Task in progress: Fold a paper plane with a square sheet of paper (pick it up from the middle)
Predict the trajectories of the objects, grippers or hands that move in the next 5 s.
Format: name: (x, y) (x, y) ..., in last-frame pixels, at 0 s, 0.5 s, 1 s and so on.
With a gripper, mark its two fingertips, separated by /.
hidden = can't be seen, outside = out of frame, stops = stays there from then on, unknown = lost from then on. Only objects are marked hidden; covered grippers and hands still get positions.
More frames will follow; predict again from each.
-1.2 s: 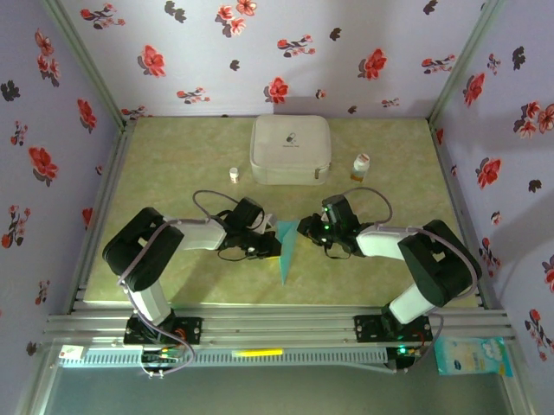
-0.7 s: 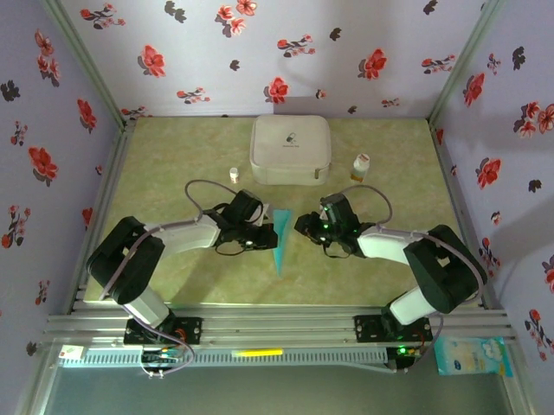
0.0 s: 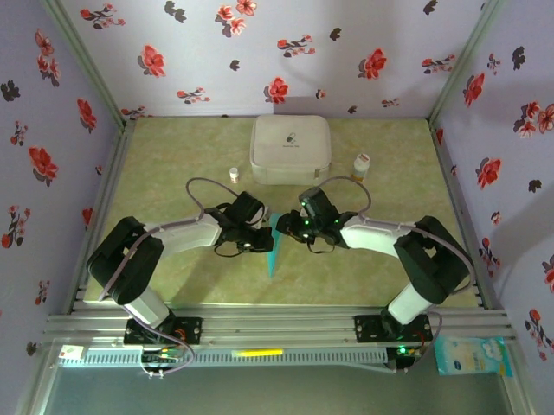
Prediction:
blue paper plane: (274, 238) (275, 239) (275, 239) (275, 239) (275, 239) (274, 239) (274, 238) (273, 238) (269, 238) (265, 238) (261, 237)
robot's left gripper: (272, 248)/(272, 248) (271, 248)/(271, 248) (269, 249)/(272, 248) (264, 242)/(274, 242) (266, 244)/(277, 243) (266, 245)/(277, 245) (264, 249)/(275, 249) (265, 252)/(275, 251) (269, 251)/(274, 251) (270, 252)/(272, 252) (259, 248)/(261, 248)
robot's right gripper: (278, 228)/(285, 231) (285, 233)/(288, 235) (287, 235)/(288, 235) (287, 235)/(287, 235) (287, 234)/(287, 234) (286, 234)/(286, 234) (286, 234)/(286, 234) (286, 234)/(286, 234) (286, 234)/(286, 234) (285, 234)/(287, 235) (300, 225)/(306, 228)

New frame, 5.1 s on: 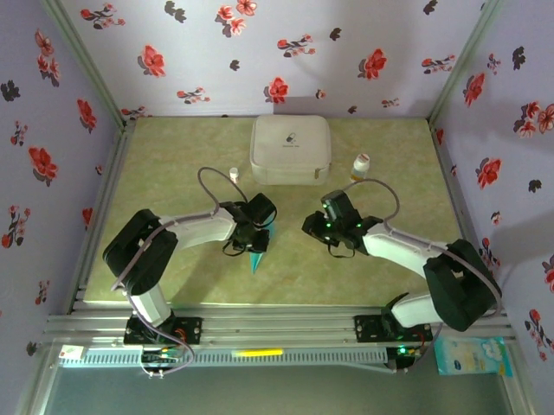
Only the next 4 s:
robot's left gripper: (257, 247)/(259, 247) (258, 246)/(262, 246) (258, 244)/(265, 244) (258, 240)/(268, 239) (257, 238)/(267, 237) (257, 232)/(269, 230) (225, 213)/(244, 210) (140, 215)/(171, 203) (145, 204)/(175, 198)
robot's right gripper: (305, 227)/(311, 230) (310, 231)/(316, 235) (310, 229)/(316, 233) (314, 229)/(320, 232) (316, 228)/(322, 231) (323, 228)/(329, 231) (350, 205)/(371, 211) (375, 202)/(399, 206) (373, 196)/(402, 201)

